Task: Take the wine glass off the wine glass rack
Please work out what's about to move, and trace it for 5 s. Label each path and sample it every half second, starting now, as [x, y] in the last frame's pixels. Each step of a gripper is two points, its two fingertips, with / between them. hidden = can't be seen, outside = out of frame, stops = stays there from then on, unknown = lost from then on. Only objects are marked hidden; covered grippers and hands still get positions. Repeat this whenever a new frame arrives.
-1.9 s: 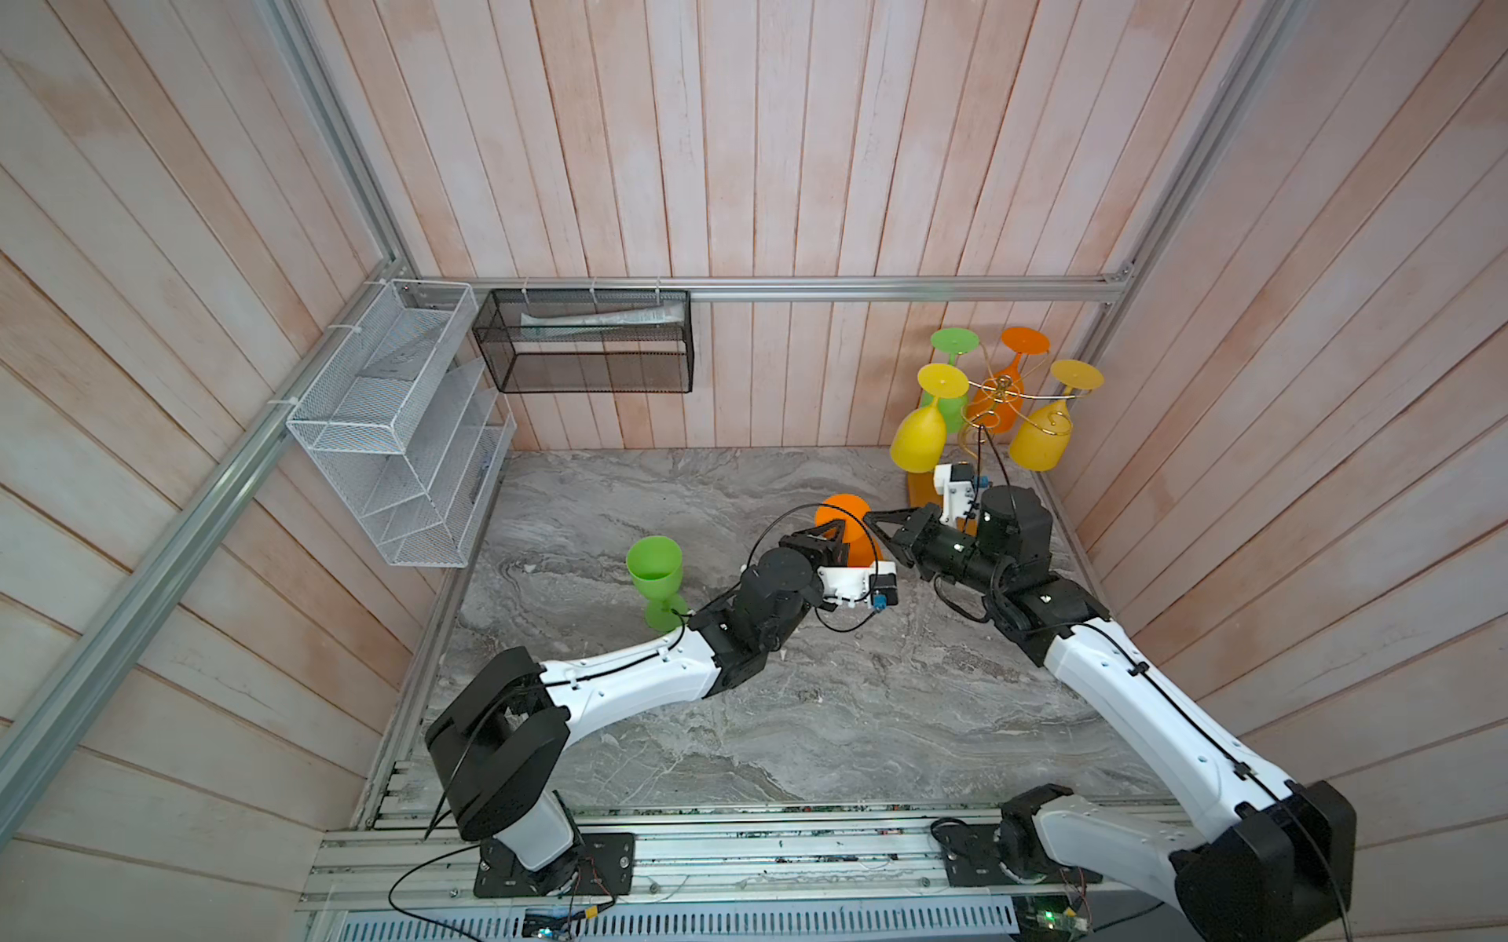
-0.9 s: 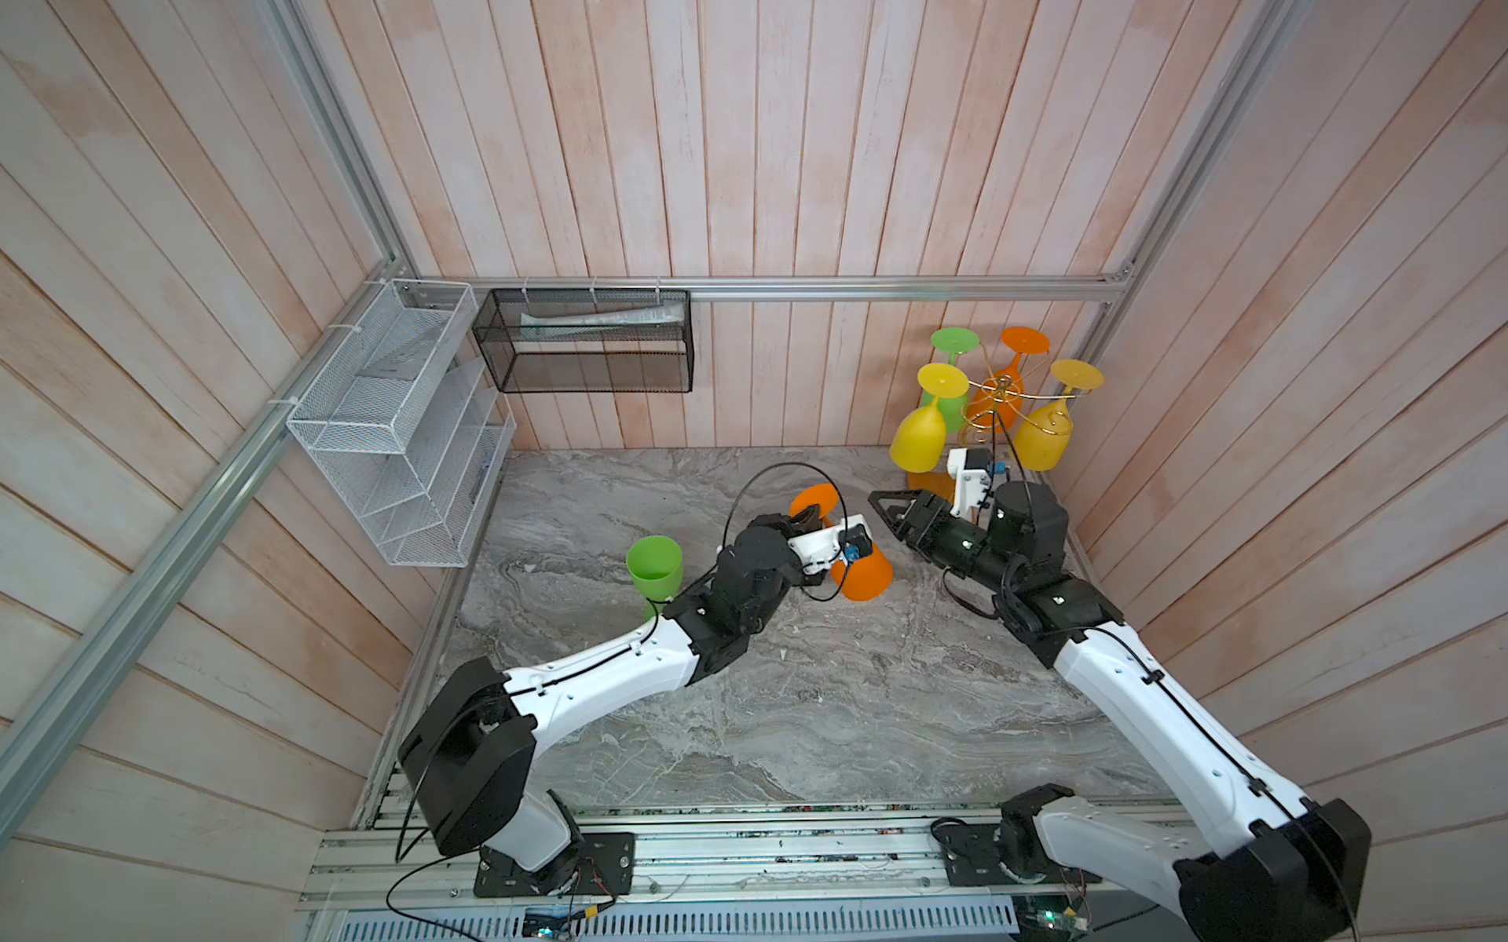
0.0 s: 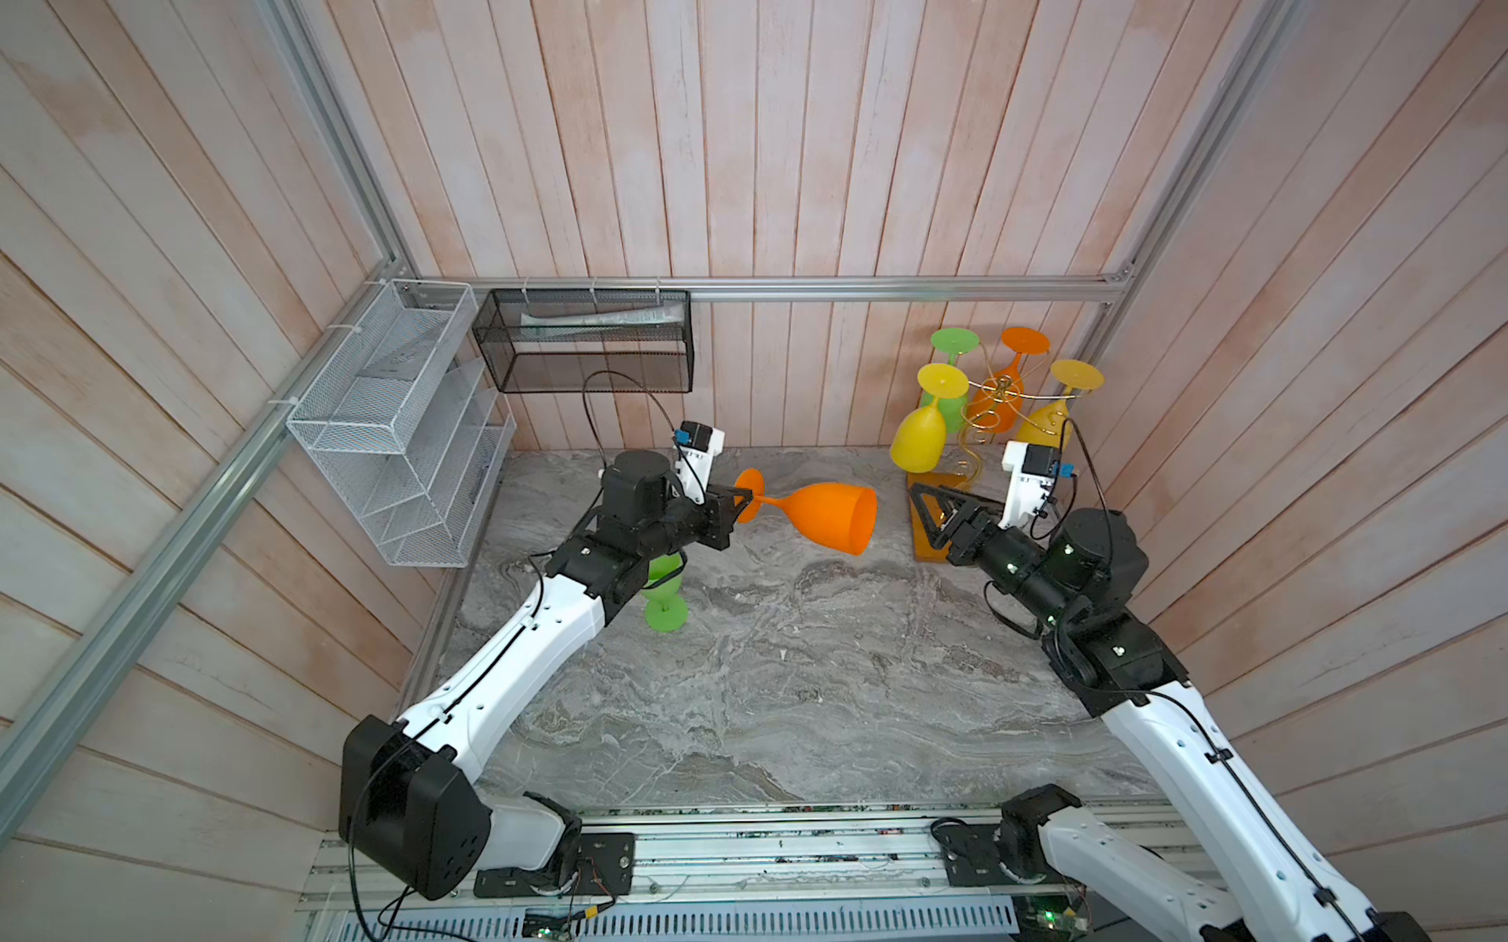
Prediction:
orange wine glass: [818, 513] [794, 495] [790, 501] [789, 502] [785, 504] [762, 535] [736, 570] [726, 586] stops
robot's left gripper: [748, 494]/[750, 495] [728, 493]/[729, 493] [725, 501]/[726, 501] [703, 496]/[729, 497] [633, 492]/[686, 491] [585, 513]/[644, 505] [575, 534]/[633, 524] [576, 534]/[634, 526] [572, 533]/[630, 525] [570, 533]/[632, 526] [583, 531]/[643, 528]
robot's right gripper: [914, 486]/[936, 489] [867, 494]/[889, 491] [824, 490]/[841, 487] [824, 492]/[825, 492] [822, 489]/[823, 489] [775, 538]/[776, 537] [752, 559]/[753, 559] [743, 568]/[745, 567] [742, 569]/[749, 564] [739, 546]/[763, 532] [838, 446]/[874, 444]

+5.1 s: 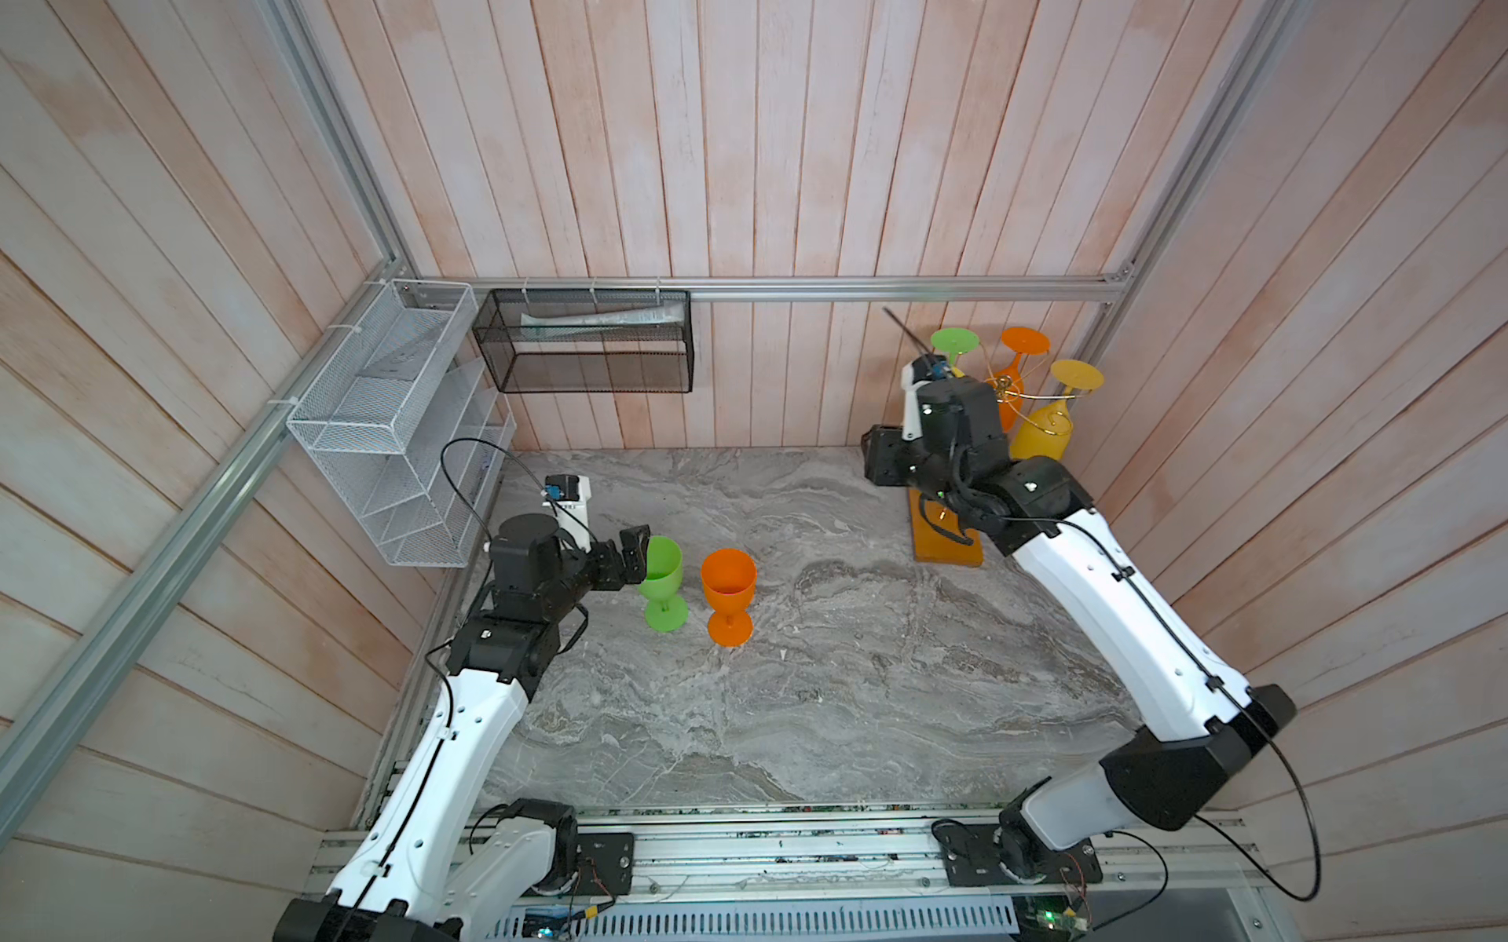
robot's left gripper: [588, 531]/[648, 531] [627, 532]/[683, 544] [711, 512]/[760, 518] [816, 464]/[856, 448] [873, 413]/[895, 387] [903, 395]/[913, 375] [920, 392]/[926, 378] [919, 385]/[923, 376] [914, 394]/[914, 393] [849, 348]/[850, 348] [776, 445]/[777, 446]
robot's right gripper: [863, 440]/[898, 441] [956, 400]/[976, 419] [978, 461]/[998, 477] [934, 551]/[956, 558] [911, 577]/[930, 580] [929, 575]/[945, 577] [938, 575]/[954, 577] [948, 556]/[964, 558] [957, 538]/[974, 541] [965, 439]/[988, 440] [941, 348]/[978, 348]

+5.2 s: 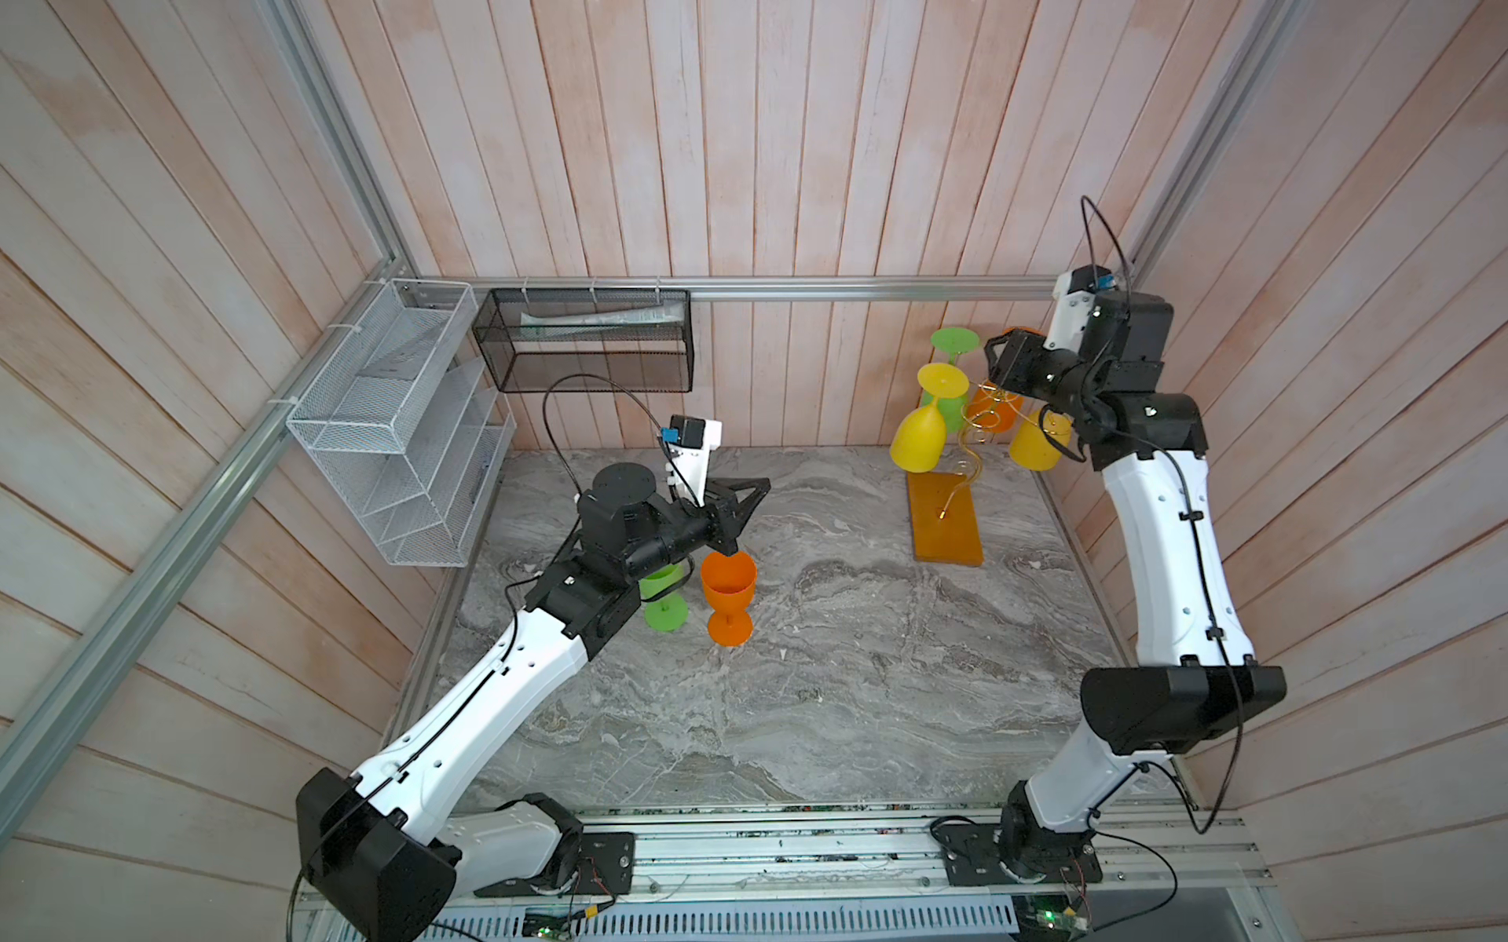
robot's left gripper: [768, 485]/[769, 485] [761, 530]/[761, 531] [724, 530]/[761, 567] stops
robot's right gripper: [984, 345]/[1015, 353] [968, 344]/[989, 358] [964, 360]/[985, 375] [955, 372]/[976, 387] [948, 369]/[968, 384] [942, 365]/[958, 379] [940, 369]/[949, 380] [942, 368]/[949, 378] [957, 364]/[971, 378] [963, 359]/[982, 374] [948, 368]/[968, 383]

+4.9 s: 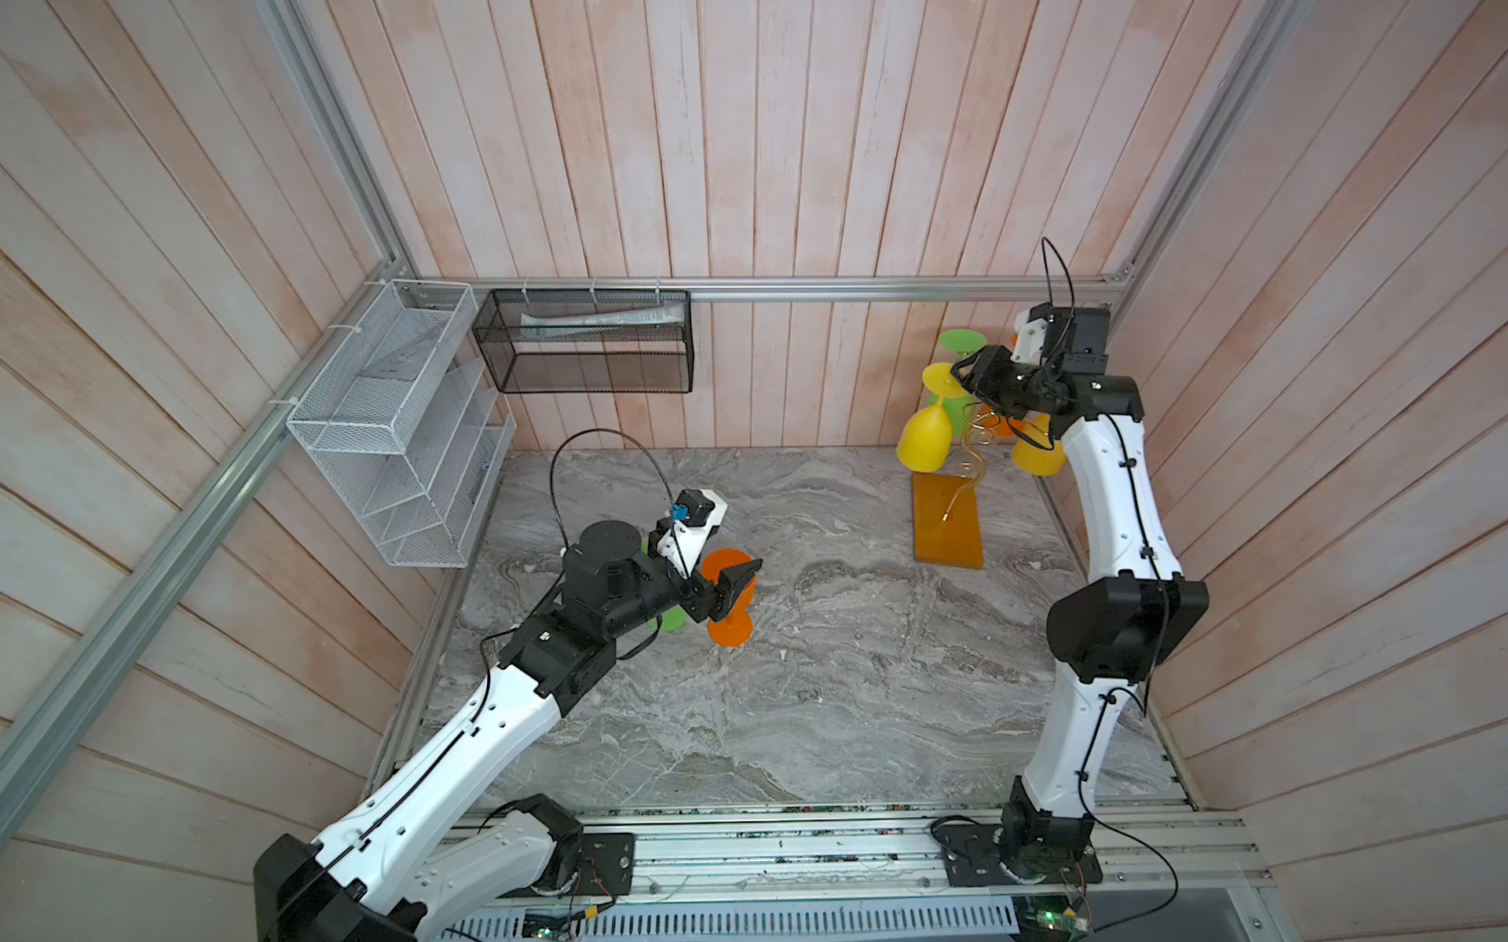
robot's right gripper: [952, 368]/[971, 383] [940, 365]/[958, 379] [938, 365]/[947, 374] [951, 366]/[952, 368] [951, 365]/[952, 366] [955, 363]/[955, 364] [965, 366]/[966, 367] [972, 370]/[972, 371] [970, 370]/[970, 371] [965, 354]/[965, 355] [962, 348]/[962, 349]

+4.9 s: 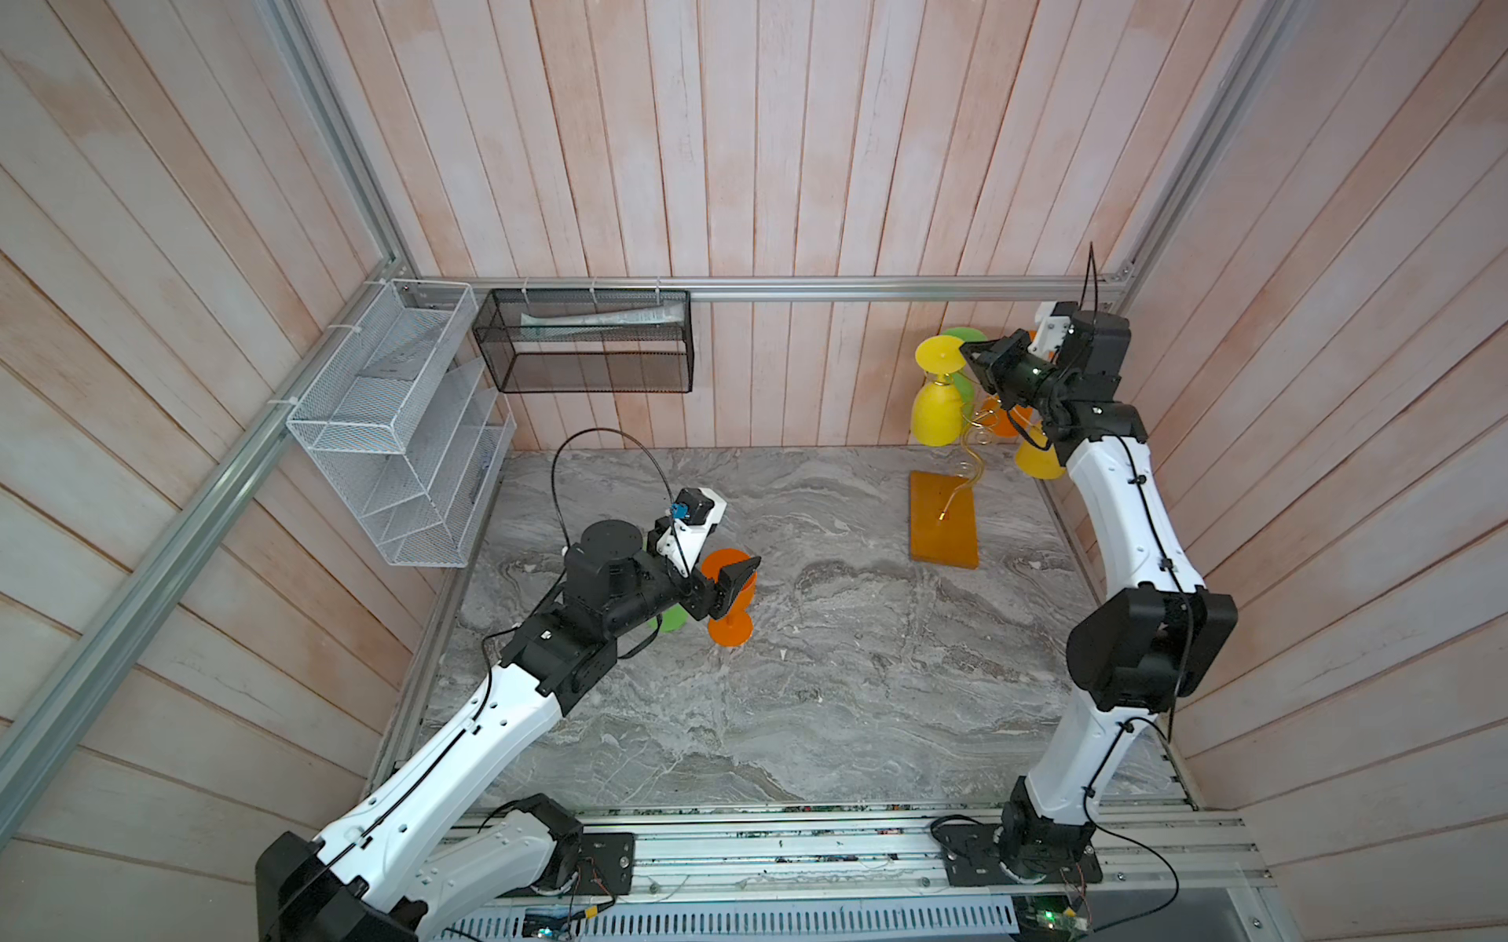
yellow wine glass: [938, 396] [938, 398] [947, 419] [967, 433] [968, 440] [956, 435] [954, 419] [961, 423] [968, 427] [974, 427] [994, 436]
green wine glass: [954, 382] [957, 382] [950, 389] [949, 399] [944, 403] [942, 402] [942, 398] [949, 400] [956, 402] [959, 403] [985, 408]
orange wine glass: [1011, 386] [1013, 386] [1008, 386] [1007, 389] [1001, 389] [999, 389] [999, 389] [1006, 391] [1013, 393] [1015, 393] [1044, 403]
yellow wine glass: [1056, 429] [1056, 431] [1056, 424] [1065, 421] [1061, 419] [1056, 419] [1056, 419] [1063, 422] [1071, 425] [1076, 428] [1097, 444]
gold wire rack with wooden base: [961, 478] [959, 478] [966, 483] [976, 490] [975, 492] [973, 492] [971, 490] [977, 492] [983, 494] [987, 495] [1008, 504]
robot's right gripper: [963, 346]/[963, 347] [962, 351]/[963, 352] [975, 370]/[975, 371] [994, 384]/[994, 385] [992, 391]/[993, 392] [978, 384]/[978, 384] [982, 369]/[982, 370] [998, 374]/[998, 375] [1006, 382]/[1006, 383] [1012, 381]/[1013, 382] [1036, 393]/[1036, 394]

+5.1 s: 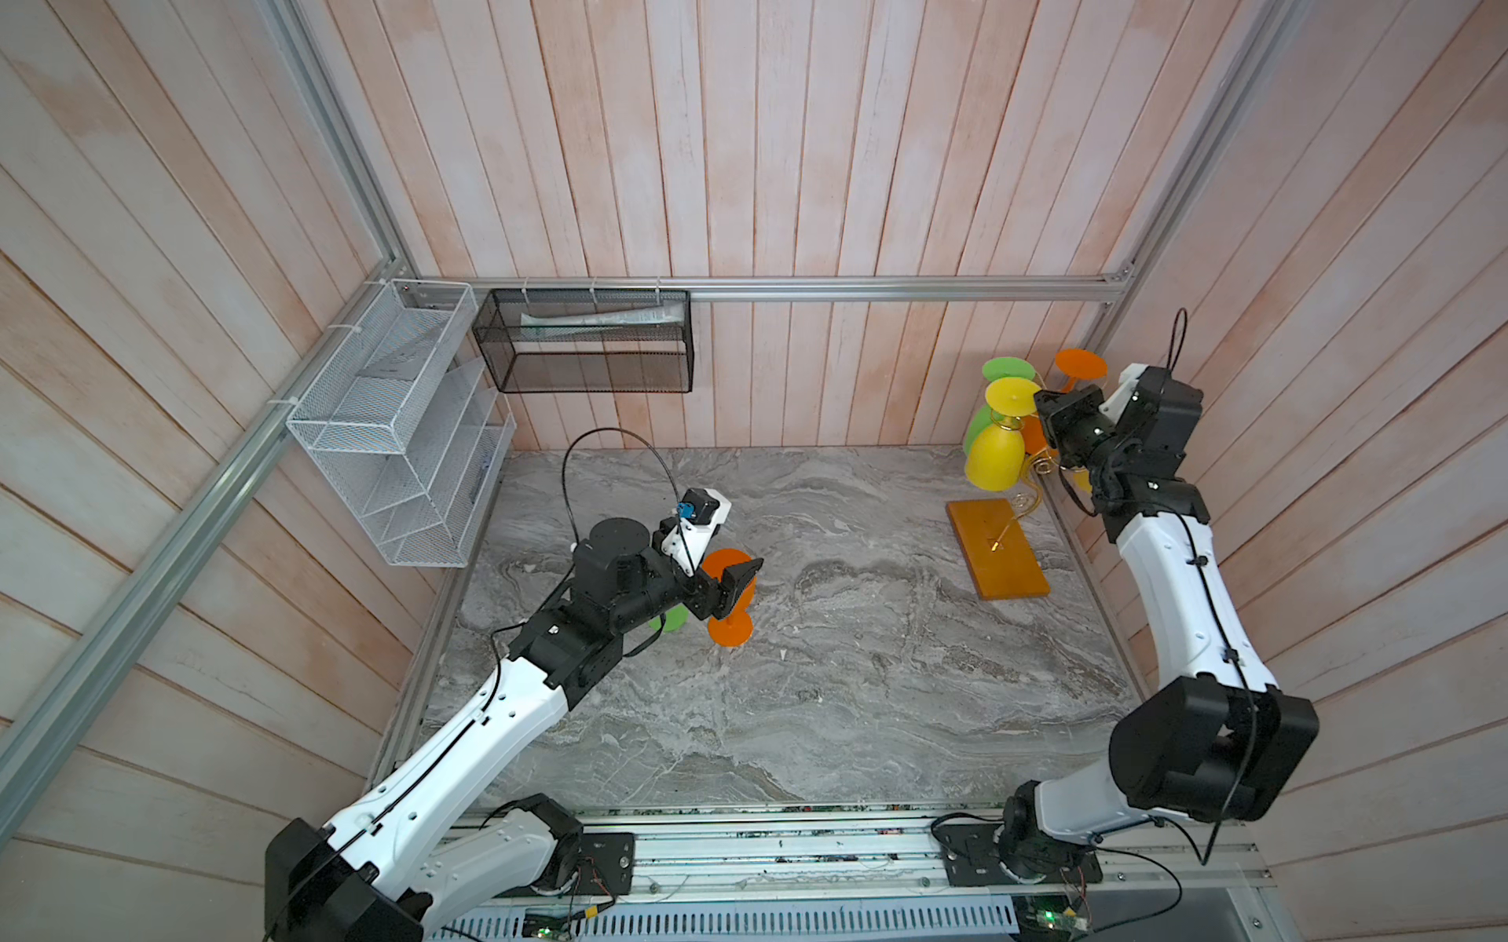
yellow wine glass: [999, 438] [1012, 445] stops
green wine glass: [992, 410] [1003, 418] [1003, 423] [1018, 429] stops
orange wine glass: [1051, 405] [1066, 415] [1066, 419] [1082, 426] stops
yellow wine glass: [1103, 447] [1117, 462] [1120, 464] [1131, 473] [1131, 473] hidden hidden hidden hidden hidden hidden
robot's right gripper: [1040, 394]/[1040, 395] [1063, 407]/[1063, 408] [1074, 409]/[1074, 410] stops

